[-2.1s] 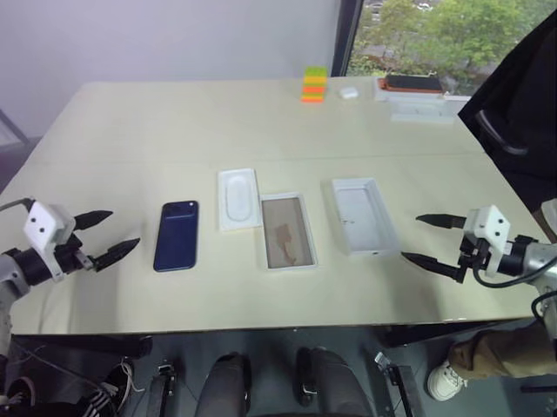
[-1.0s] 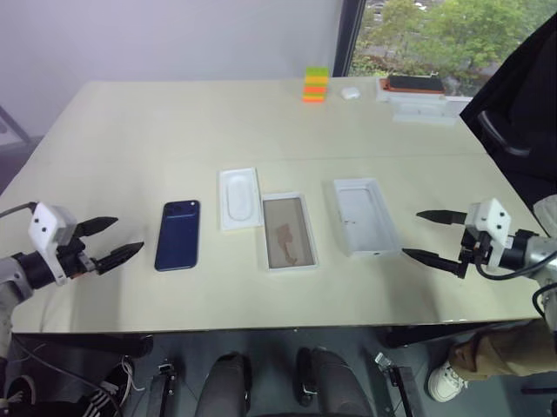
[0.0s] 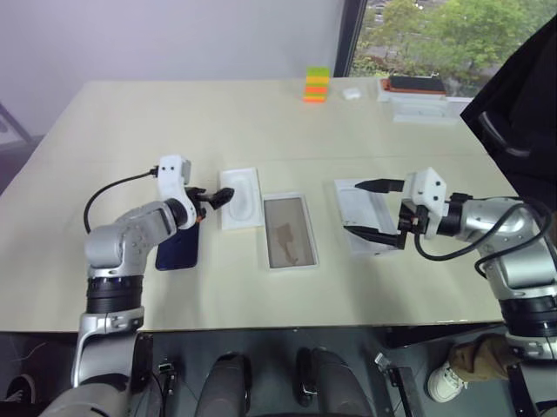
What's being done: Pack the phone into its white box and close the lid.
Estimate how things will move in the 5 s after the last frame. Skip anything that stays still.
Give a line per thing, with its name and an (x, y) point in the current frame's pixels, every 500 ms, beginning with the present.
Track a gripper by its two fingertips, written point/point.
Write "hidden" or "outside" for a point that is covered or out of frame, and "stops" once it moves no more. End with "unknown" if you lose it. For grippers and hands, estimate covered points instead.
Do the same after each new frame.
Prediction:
white insert tray: (240, 199) (240, 199) (245, 199) (245, 199) (246, 201) (243, 201) (248, 202) (265, 213) (281, 224) (286, 228) (286, 228)
left gripper: (207, 190)/(234, 190) (227, 199)/(241, 194) (233, 208)/(245, 199) (234, 210)/(244, 202) (235, 216)/(236, 206) (232, 214)/(232, 207) (231, 211)/(235, 207) (251, 219)/(255, 213) (271, 226)/(276, 220) (258, 221)/(269, 217) (211, 205)/(226, 214)
right gripper: (354, 186)/(343, 227) (356, 185)/(345, 226) (357, 182)/(344, 222) (356, 181)/(343, 222) (355, 182)/(342, 223) (354, 187)/(343, 227) (357, 203)/(350, 243) (358, 201)/(350, 241) (359, 199)/(350, 238) (354, 196)/(344, 235) (323, 196)/(314, 222)

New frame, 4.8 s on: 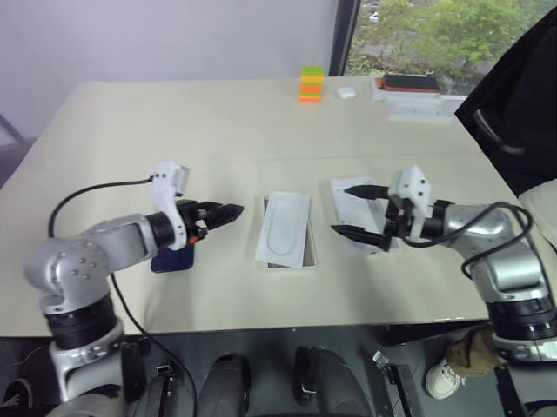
dark blue phone: (178, 235) (178, 235) (178, 235) (178, 235) (178, 235) (178, 235) (174, 236) (172, 236) (172, 236) (179, 235) (193, 239)
left gripper: (226, 207)/(244, 208) (188, 203)/(200, 222) (180, 198)/(196, 219) (176, 193)/(194, 216) (177, 191)/(194, 215) (177, 192)/(196, 215) (158, 206)/(175, 221) (144, 224)/(155, 225) (148, 232)/(156, 226) (162, 231)/(172, 222) (177, 238)/(185, 231)
right gripper: (344, 190)/(331, 227) (292, 205)/(289, 214) (291, 239)/(289, 243) (283, 252)/(283, 255) (284, 240)/(283, 242) (287, 231)/(287, 234) (279, 215)/(278, 218) (247, 209)/(246, 211) (219, 222)/(218, 225) (206, 233)/(205, 236) (211, 233)/(210, 236)

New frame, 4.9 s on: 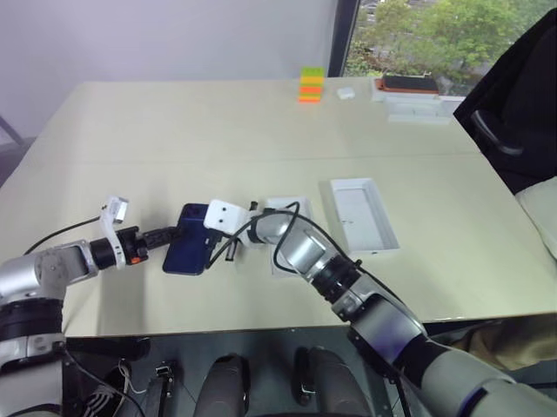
dark blue phone: (191, 239) (198, 241) (201, 239) (201, 240) (204, 237) (203, 238) (205, 236) (249, 224) (285, 221) (292, 232) (299, 233)
white insert tray: (291, 235) (293, 237) (295, 237) (295, 237) (295, 237) (295, 237) (298, 237) (298, 237) (299, 236) stops
white box base with brown interior: (291, 237) (295, 239) (295, 239) (295, 239) (295, 239) (295, 239) (298, 239) (298, 238) (299, 238) stops
left gripper: (175, 238)/(184, 230) (183, 240)/(191, 232) (195, 238)/(205, 232) (197, 239)/(205, 233) (199, 239)/(205, 233) (199, 240)/(204, 234) (201, 236)/(205, 231) (243, 226)/(247, 220) (278, 224)/(282, 218) (284, 234)/(288, 229) (289, 234)/(298, 225)
right gripper: (210, 233)/(209, 236) (214, 234)/(213, 237) (218, 235)/(217, 238) (218, 235)/(217, 239) (219, 235)/(218, 239) (223, 233)/(222, 236) (260, 203)/(257, 211) (320, 200)/(313, 229) (358, 202)/(349, 244) (357, 200)/(346, 241) (351, 199)/(340, 240)

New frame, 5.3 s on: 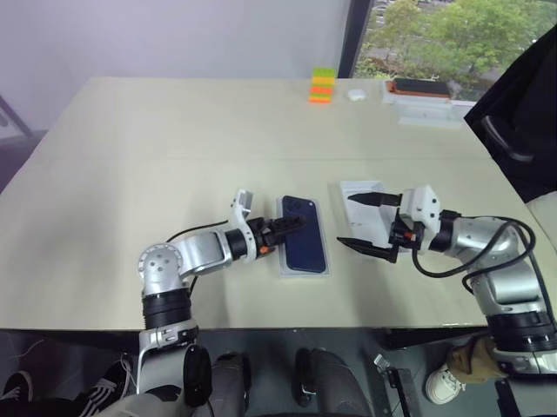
white box lid with phone picture: (372, 218) (372, 218) (372, 218) (372, 218) (372, 218) (372, 218) (372, 218) (372, 217) (366, 208) (347, 180) (290, 156)
left gripper: (292, 233)/(305, 222) (284, 230)/(298, 223) (257, 211)/(272, 208) (221, 189)/(238, 205) (227, 188)/(243, 208) (233, 193)/(250, 211) (234, 194)/(251, 212) (236, 195)/(253, 212) (235, 195)/(254, 212) (230, 194)/(247, 212) (207, 191)/(223, 209)
right gripper: (347, 197)/(336, 238) (343, 197)/(332, 237) (334, 195)/(323, 232) (339, 193)/(319, 220) (349, 189)/(339, 212) (356, 205)/(330, 221) (355, 214)/(329, 222) (353, 218)/(331, 224) (348, 214)/(343, 216) (333, 185)/(328, 185) (286, 157)/(282, 153)

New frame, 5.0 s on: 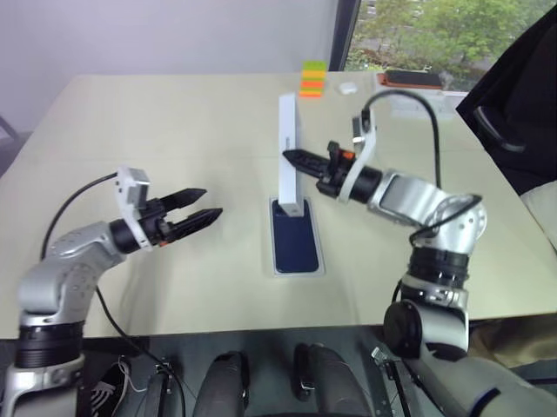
white box lid with phone picture: (290, 156) (255, 189) (252, 223) (254, 226) (256, 226) (278, 228) (288, 231) (292, 231) (297, 231) stops
left gripper: (207, 191)/(223, 209) (193, 189)/(209, 207) (205, 194)/(221, 213) (223, 213)/(225, 216) (245, 216)/(246, 219) (268, 218)/(270, 221) (252, 226)/(254, 229) (247, 232)/(249, 234) (268, 231)/(269, 234) (267, 228)/(269, 231) (264, 226)/(265, 228)
right gripper: (286, 157)/(282, 153) (254, 185)/(250, 181) (249, 221)/(245, 216) (249, 222)/(245, 218) (259, 210)/(252, 202) (321, 188)/(307, 199) (327, 203)/(319, 213) (322, 213)/(321, 215) (321, 222)/(320, 225) (322, 224)/(321, 227) (322, 229)/(321, 232)

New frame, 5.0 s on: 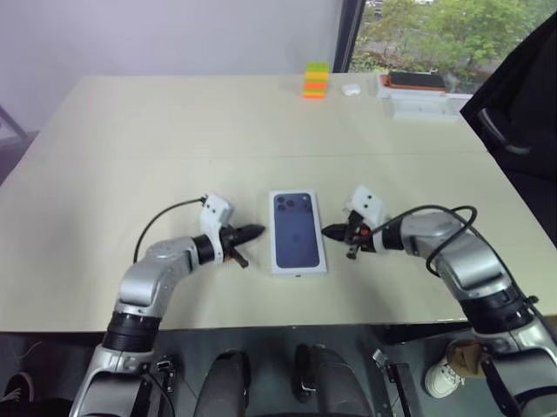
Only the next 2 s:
left gripper: (264, 226)/(265, 228) (282, 189)/(283, 192) (285, 215)/(286, 218) (256, 227)/(262, 232) (191, 189)/(211, 206)
right gripper: (322, 229)/(321, 232) (313, 183)/(312, 186) (314, 218)/(313, 221) (325, 243)/(321, 252) (349, 192)/(335, 220)

